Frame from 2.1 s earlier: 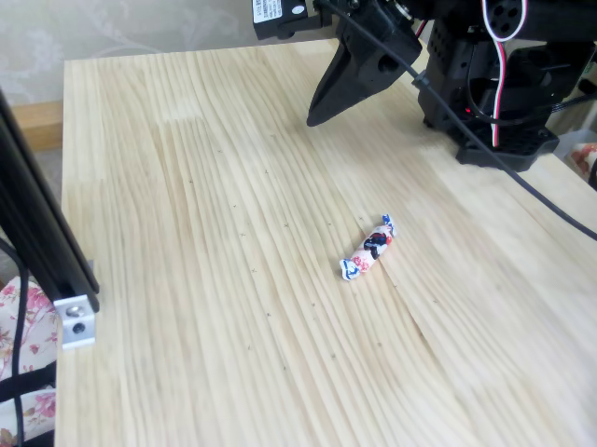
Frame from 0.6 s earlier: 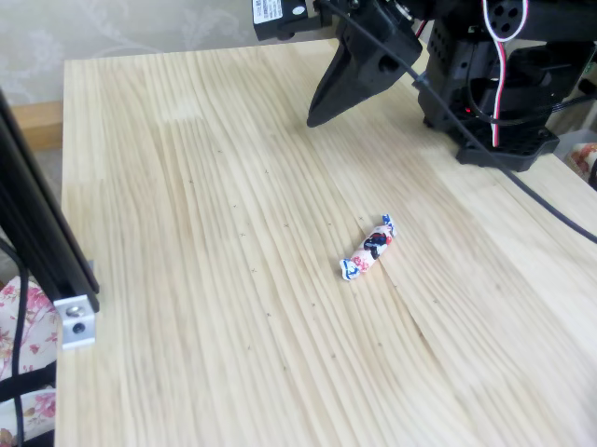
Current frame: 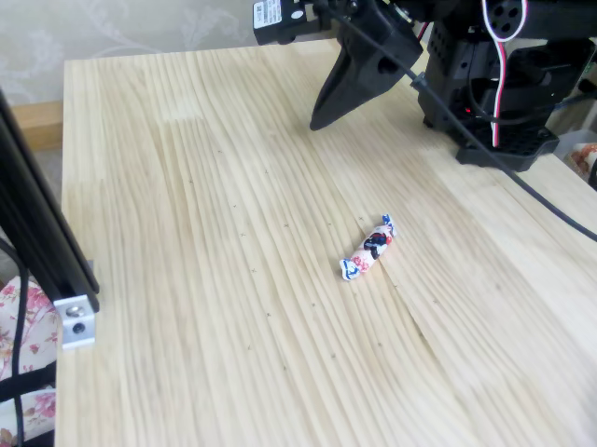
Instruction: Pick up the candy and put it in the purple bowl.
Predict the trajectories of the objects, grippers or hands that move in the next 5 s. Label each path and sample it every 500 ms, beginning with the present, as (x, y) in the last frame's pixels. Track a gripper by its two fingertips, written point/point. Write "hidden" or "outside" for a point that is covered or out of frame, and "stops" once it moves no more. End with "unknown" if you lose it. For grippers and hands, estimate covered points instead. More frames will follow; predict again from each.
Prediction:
wrapped candy: (371, 248) (371, 248) (371, 248) (371, 248) (371, 248) (371, 248) (372, 249) (373, 253) (406, 227) (438, 201) hidden
black robot gripper: (313, 129)/(311, 127) (341, 135)/(337, 132) (364, 161)/(351, 153) (382, 200)/(355, 185) (401, 240)/(360, 216) (403, 258)/(357, 232) (396, 263)/(354, 239) (393, 269)/(359, 247) (421, 242)/(389, 224) (449, 214)/(420, 201) outside

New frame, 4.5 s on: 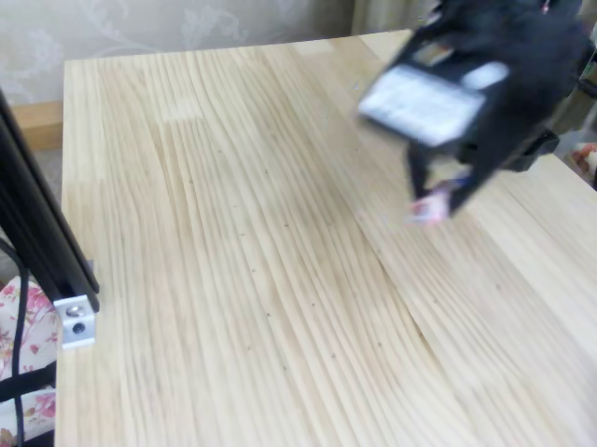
black robot gripper: (449, 214)/(420, 201) outside outside outside outside (521, 210)/(489, 200) (450, 174)/(427, 166) (330, 113)/(324, 108) (311, 108)/(308, 105) (316, 117)/(314, 114) (320, 123)/(317, 120)

